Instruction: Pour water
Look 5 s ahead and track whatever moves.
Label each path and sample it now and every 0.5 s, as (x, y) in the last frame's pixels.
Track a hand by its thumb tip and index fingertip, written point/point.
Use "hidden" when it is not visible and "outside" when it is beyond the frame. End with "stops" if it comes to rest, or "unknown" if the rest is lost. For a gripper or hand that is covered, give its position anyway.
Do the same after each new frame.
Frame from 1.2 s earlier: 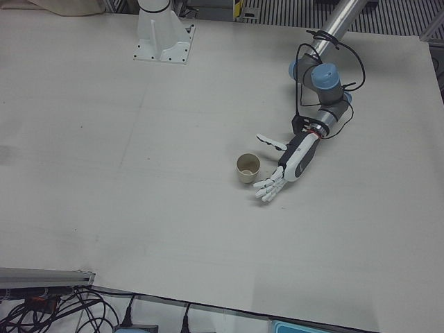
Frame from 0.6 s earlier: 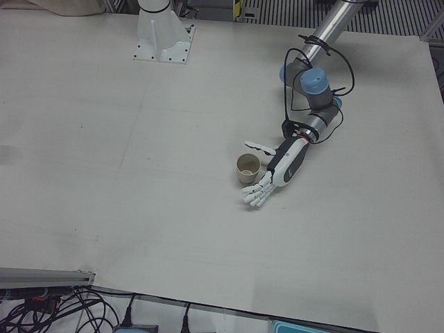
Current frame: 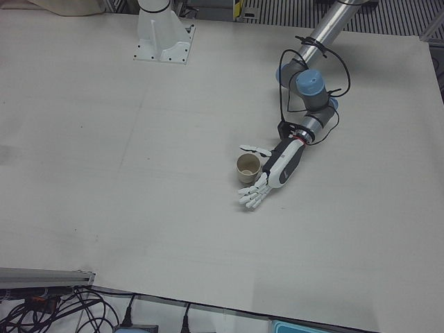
beige cup: (248, 168) (247, 168) (247, 168) (247, 168) (246, 167) (245, 166) (243, 164) (241, 161) (238, 157) (236, 153) (240, 154)
white five-fingered robot hand: (241, 146)/(239, 192) (238, 148)/(235, 187) (236, 149)/(234, 183) (236, 151)/(238, 178) (235, 152)/(238, 176) (233, 152)/(237, 175) (231, 151)/(235, 174) (228, 148)/(233, 171) (225, 145)/(231, 169) (221, 141)/(228, 166) (226, 142)/(233, 166)

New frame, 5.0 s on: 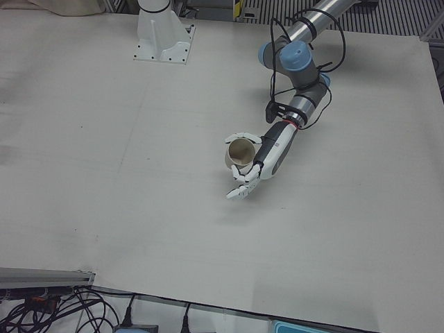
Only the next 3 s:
beige cup: (240, 154) (241, 154) (235, 153) (224, 152) (213, 150) (160, 133) (127, 122)
white five-fingered robot hand: (225, 142)/(233, 166) (226, 142)/(234, 166) (220, 140)/(227, 165) (210, 139)/(215, 164) (199, 137)/(204, 162) (154, 121)/(148, 145) (126, 110)/(114, 135)

